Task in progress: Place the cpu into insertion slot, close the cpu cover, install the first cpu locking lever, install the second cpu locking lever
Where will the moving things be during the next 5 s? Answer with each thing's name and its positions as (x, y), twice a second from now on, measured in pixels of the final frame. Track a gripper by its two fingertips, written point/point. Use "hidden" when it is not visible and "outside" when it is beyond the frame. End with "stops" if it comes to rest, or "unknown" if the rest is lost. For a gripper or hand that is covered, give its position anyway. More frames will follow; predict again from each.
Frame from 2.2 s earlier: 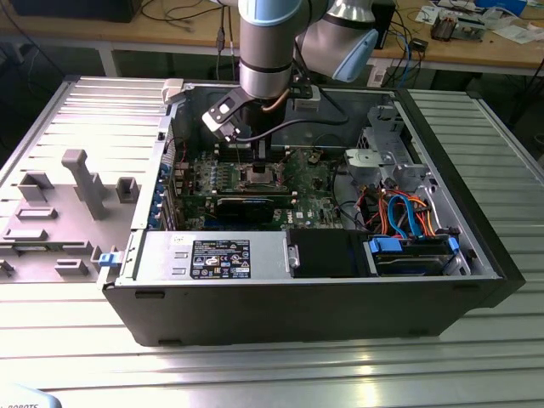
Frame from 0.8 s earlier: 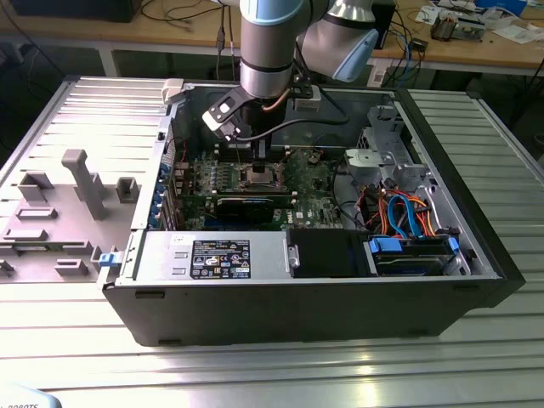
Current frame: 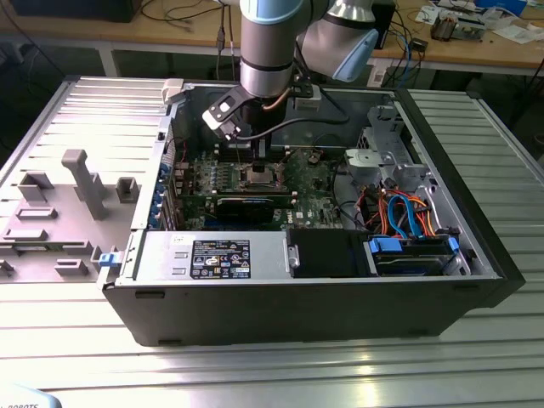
gripper: (258, 171)/(258, 171) (258, 169)/(258, 169) (258, 168)/(258, 168) (259, 168)/(258, 168) (259, 168)/(259, 167) (259, 166)/(259, 165) (259, 163)/(259, 163) (259, 160)/(259, 160) (259, 156)/(259, 156) (259, 152)/(259, 152) (260, 150)/(259, 150)

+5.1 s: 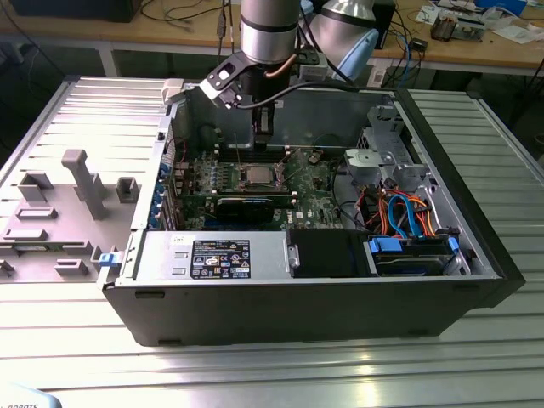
gripper: (260, 150)/(259, 150) (261, 150)/(261, 150) (267, 150)/(267, 150) (272, 150)/(272, 150) (273, 150)/(273, 150) (274, 150)/(274, 150) (275, 150)/(275, 150) (276, 150)/(276, 150) (276, 150)/(276, 150) (278, 150)/(278, 150) (283, 151)/(283, 150)

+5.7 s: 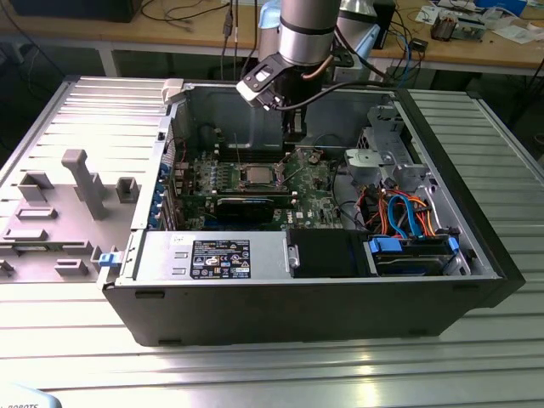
gripper: (288, 151)/(288, 150) (290, 151)/(290, 150) (299, 151)/(299, 151) (300, 151)/(300, 151) (300, 151)/(300, 151) (301, 151)/(301, 151) (306, 151)/(306, 151) (310, 153)/(310, 153) (312, 157)/(312, 157) (311, 161)/(311, 160) (308, 161)/(308, 160)

